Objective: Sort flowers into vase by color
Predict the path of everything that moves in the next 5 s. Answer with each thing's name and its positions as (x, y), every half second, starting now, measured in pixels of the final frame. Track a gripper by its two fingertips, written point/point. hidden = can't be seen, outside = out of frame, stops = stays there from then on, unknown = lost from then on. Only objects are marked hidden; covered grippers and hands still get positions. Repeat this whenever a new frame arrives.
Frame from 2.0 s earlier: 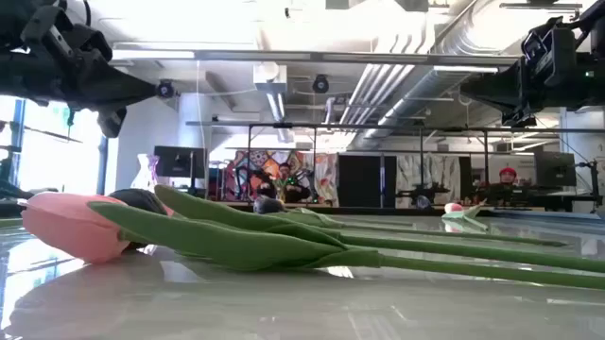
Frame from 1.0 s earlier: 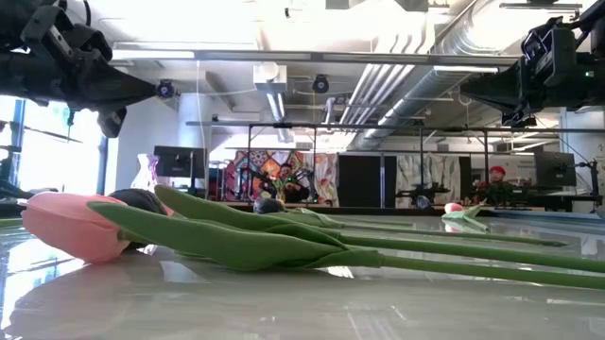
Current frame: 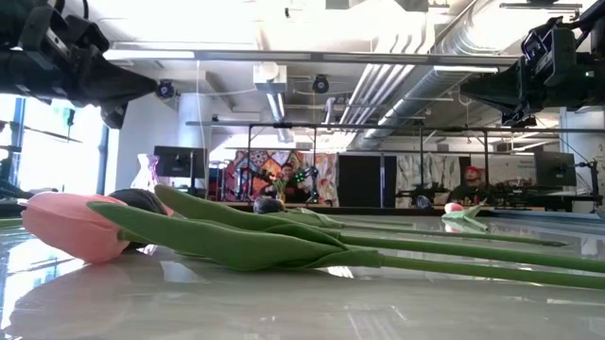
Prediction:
orange-pink tulip: (324, 217) (324, 217) (324, 217) (324, 217) (324, 217) (324, 217) (324, 217) (321, 213) (305, 195) (275, 169) (253, 156)
robot's left gripper: (156, 86)/(156, 86) (157, 81)/(157, 81) (162, 74)/(162, 74) (166, 80)/(166, 79) (170, 102)/(171, 100) (166, 113)/(168, 112) (167, 109)/(169, 108) (168, 111)/(169, 110) (168, 100)/(170, 98) (168, 101)/(172, 96) (172, 108)/(176, 103)
robot's right gripper: (457, 95)/(457, 95) (456, 87)/(456, 87) (455, 106)/(455, 106) (413, 90)/(414, 91) (343, 138)/(351, 142) (314, 184)/(322, 186) (319, 218)/(326, 218) (327, 223)/(328, 223) (316, 210)/(316, 210) (266, 165)/(266, 165) (257, 162)/(257, 162)

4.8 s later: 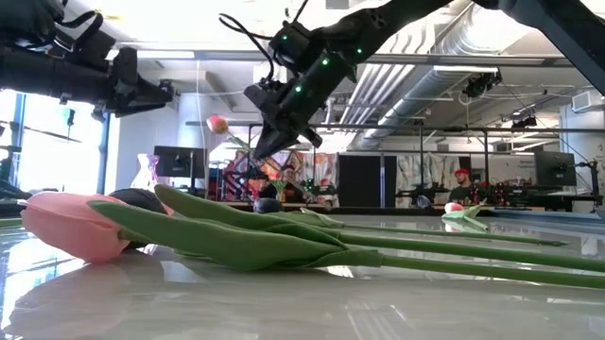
orange-pink tulip: (257, 156) (246, 156) (233, 129) (226, 81) (218, 49) (213, 27) (207, 15) (205, 48) (201, 51) (197, 53) (195, 58)
robot's left gripper: (168, 103)/(173, 98) (170, 126)/(175, 122) (166, 140)/(171, 135) (171, 129)/(176, 123) (181, 93)/(182, 84) (180, 78)/(178, 67) (179, 76)/(179, 67) (174, 40)/(178, 35) (183, 19)/(188, 11) (202, 24)/(209, 15) (205, 32)/(207, 29)
robot's right gripper: (257, 159)/(257, 159) (245, 164)/(245, 164) (228, 128)/(228, 128) (221, 73)/(221, 73) (211, 39)/(211, 39) (224, 11)/(224, 11) (204, 10)/(204, 10) (204, 49)/(204, 49) (198, 41)/(198, 41) stops

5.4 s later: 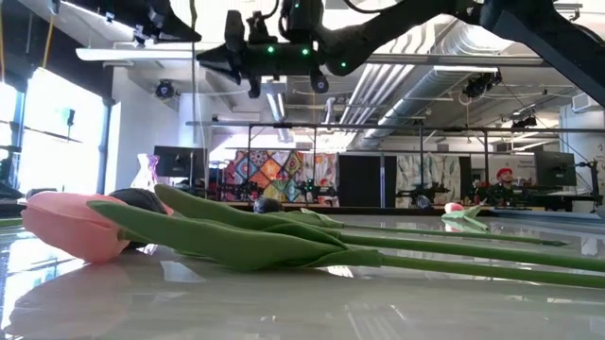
orange-pink tulip: (193, 61) (177, 64) (163, 76) (157, 102) (156, 116) (157, 121) stops
robot's left gripper: (201, 41)/(201, 40) (184, 60)/(184, 60) (171, 65)/(171, 65) (163, 95)/(164, 94) (153, 106)/(163, 104) (135, 86)/(147, 83) (148, 52)/(154, 41) (182, 43)/(184, 29) (221, 46)/(221, 33) (236, 81)/(239, 71) (239, 68)/(243, 60)
robot's right gripper: (198, 58)/(200, 62) (188, 81)/(194, 91) (190, 85)/(195, 94) (190, 90)/(195, 100) (195, 100)/(200, 110) (281, 124)/(286, 126) (348, 92)/(353, 92) (419, 90)/(425, 91) (462, 147)/(473, 150) (511, 163)/(526, 165) (603, 155)/outside

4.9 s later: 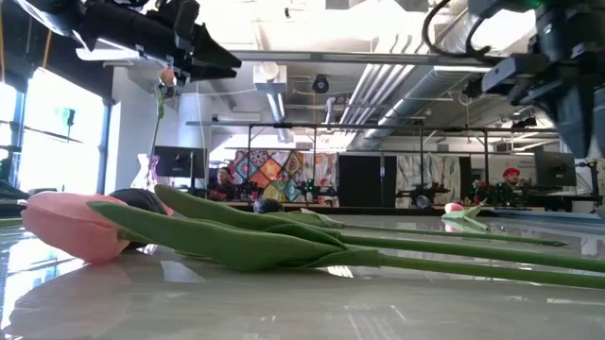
black tulip: hidden hidden hidden (603, 219) (590, 221) (493, 176) (379, 119) (334, 81) (296, 65) (291, 58) (281, 57)
robot's left gripper: (238, 74)/(242, 65) (245, 75)/(249, 68) (247, 85)/(251, 78) (246, 89)/(250, 83) (246, 89)/(250, 82) (245, 93)/(248, 86) (242, 98)/(245, 90) (251, 75)/(253, 65) (277, 51)/(278, 40) (300, 43)/(300, 31) (301, 32)/(301, 31)
robot's right gripper: (587, 158)/outside outside outside outside outside (460, 160)/(460, 160) (367, 113)/(367, 113) (327, 68)/(327, 68) (290, 60)/(290, 60) (287, 50)/(287, 50) (287, 49)/(287, 49)

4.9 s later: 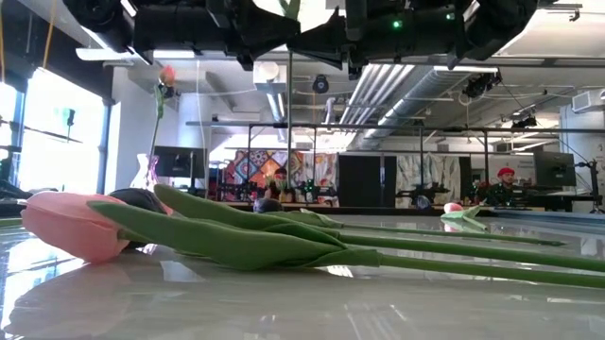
black tulip: (290, 57) (244, 57) (198, 57) (168, 63) (163, 77) (159, 96) (164, 119) stops
robot's left gripper: (301, 34)/(301, 30) (284, 36)/(284, 36) (212, 31)/(212, 31) (170, 38)/(170, 38) (169, 54)/(169, 54) (168, 85)/(170, 85) (172, 106)/(178, 106) (162, 109)/(175, 109) (156, 100)/(169, 100) (148, 108)/(158, 105) (146, 114)/(154, 109)
robot's right gripper: (287, 48)/(287, 48) (291, 79)/(296, 85) (302, 111)/(315, 119) (304, 116)/(316, 123) (307, 122)/(319, 128) (316, 136)/(329, 139) (316, 159)/(329, 159) (316, 159)/(329, 159) (310, 158)/(321, 162) (298, 142)/(305, 153) (322, 167)/(331, 174)

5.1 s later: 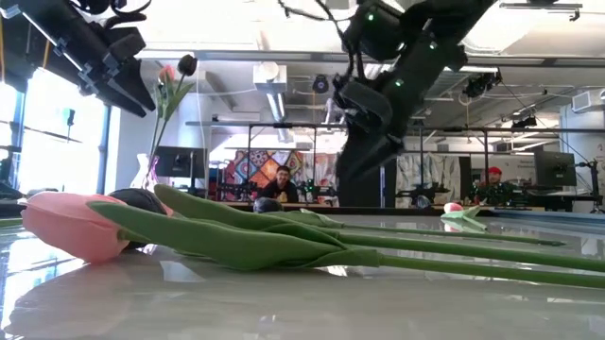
pink tulip: (466, 215) (466, 215) (466, 215) (466, 215) (466, 215) (466, 215) (466, 215) (466, 215) (477, 217) (482, 213) (473, 205)
robot's left gripper: (146, 114)/(154, 109) (154, 116)/(160, 109) (165, 130)/(169, 120) (177, 140)/(177, 127) (198, 130)/(200, 119) (196, 148)/(201, 141) (192, 170)/(197, 165) (189, 180)/(194, 178) (188, 181)/(193, 179) (188, 181)/(193, 179) (202, 164)/(208, 159)
robot's right gripper: (338, 178)/(348, 183) (424, 205)/(432, 202) (483, 204)/(491, 197) (525, 192)/(527, 187) (529, 185)/(532, 179) (501, 184)/(511, 181) (454, 192)/(467, 193) (451, 206)/(464, 205) (459, 222)/(470, 221) (461, 221)/(462, 221) (385, 173)/(385, 173)

